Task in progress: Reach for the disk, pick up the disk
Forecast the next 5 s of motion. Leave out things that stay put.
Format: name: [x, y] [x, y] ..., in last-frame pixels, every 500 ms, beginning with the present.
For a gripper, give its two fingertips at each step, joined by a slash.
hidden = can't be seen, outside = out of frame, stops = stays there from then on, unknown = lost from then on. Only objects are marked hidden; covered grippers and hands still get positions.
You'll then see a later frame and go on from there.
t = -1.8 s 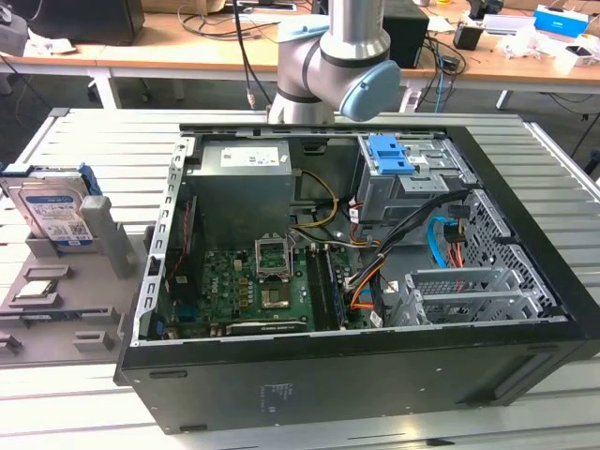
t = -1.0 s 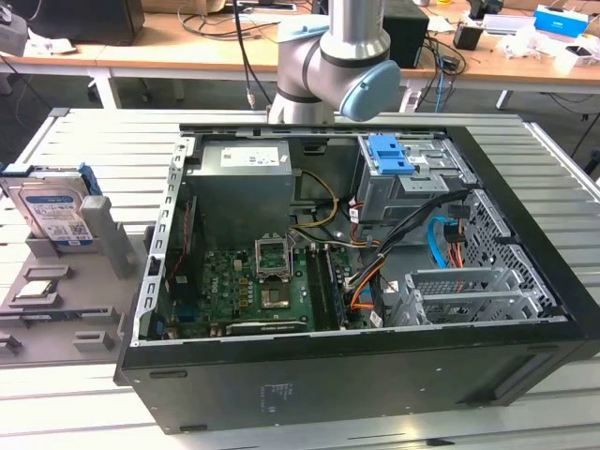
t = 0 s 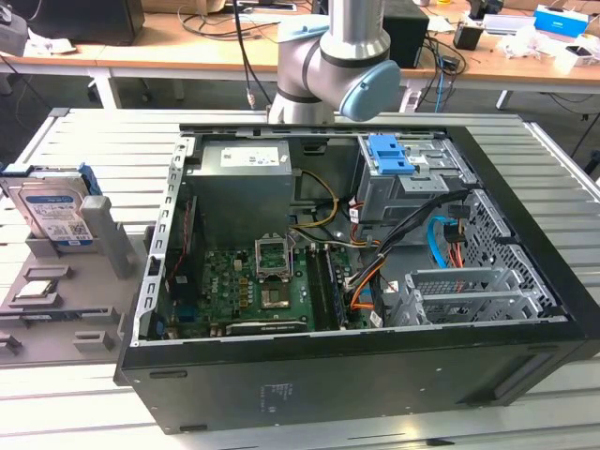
black two-finger gripper: outside outside outside [0, 162]/[13, 140] [0, 164]/[14, 142] [0, 167]/[15, 144] [0, 169]/[17, 147] [0, 171]/[18, 149] [0, 173]/[19, 151] stops

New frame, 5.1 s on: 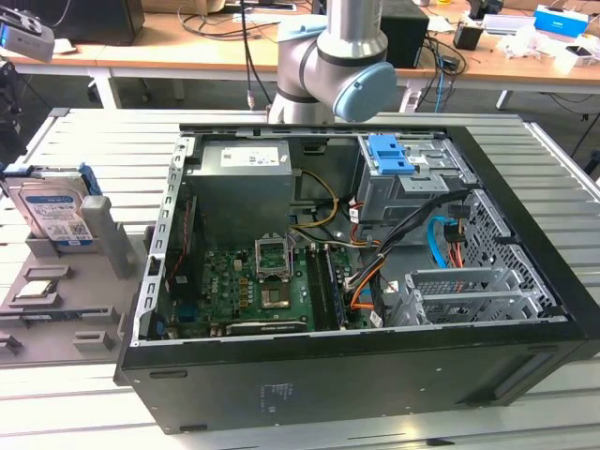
black two-finger gripper: [0, 178]/[22, 155] [3, 181]/[25, 158] [8, 184]/[29, 161] [13, 188]/[34, 166] [19, 193]/[40, 173] [24, 198]/[43, 178] [27, 203]/[45, 184] [29, 205]/[44, 186] stops

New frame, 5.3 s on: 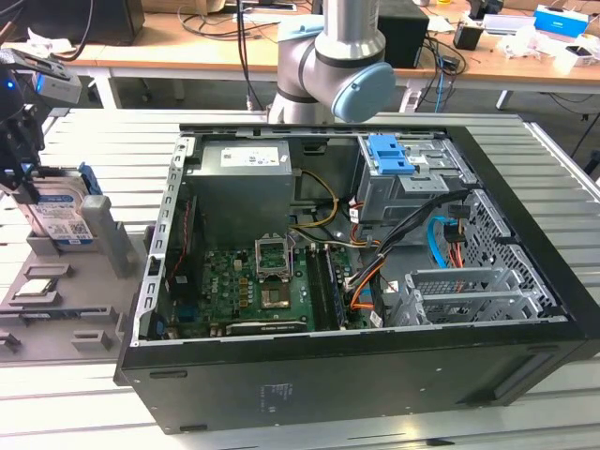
hard disk in blue caddy: [61, 208] [61, 208] [61, 207] [60, 205] [59, 201] [57, 196] [55, 189] [54, 185] [52, 180] [49, 174] [46, 167]
black two-finger gripper: [33, 202]/[41, 189] [33, 202]/[41, 189] [32, 202]/[41, 189] [31, 200]/[39, 187] [29, 196]/[37, 182] [26, 190]/[34, 177] [22, 183]/[31, 170] [20, 178]/[29, 165] [17, 172]/[26, 159] [14, 167]/[23, 154] [10, 159]/[19, 145]

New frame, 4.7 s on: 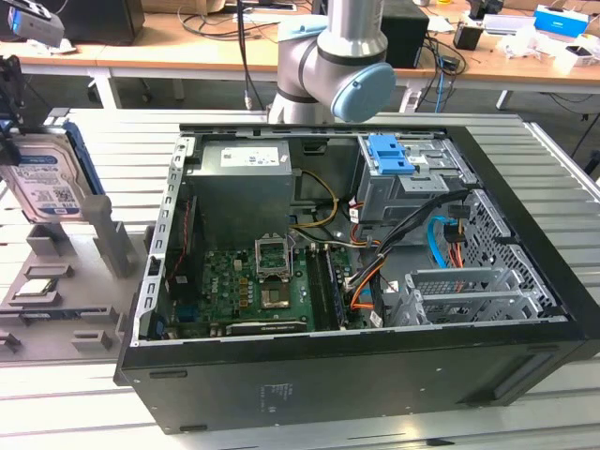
hard disk in blue caddy: [49, 172] [45, 163] [42, 156] [39, 151] [36, 144] [32, 137] [27, 125] [22, 115] [17, 103] [13, 93] [8, 84]
black two-finger gripper: [13, 165]/[22, 152] [8, 154]/[18, 141] [4, 146]/[14, 133] [1, 141]/[10, 127] [0, 134]/[6, 121] [0, 126]/[2, 112] outside outside outside outside outside

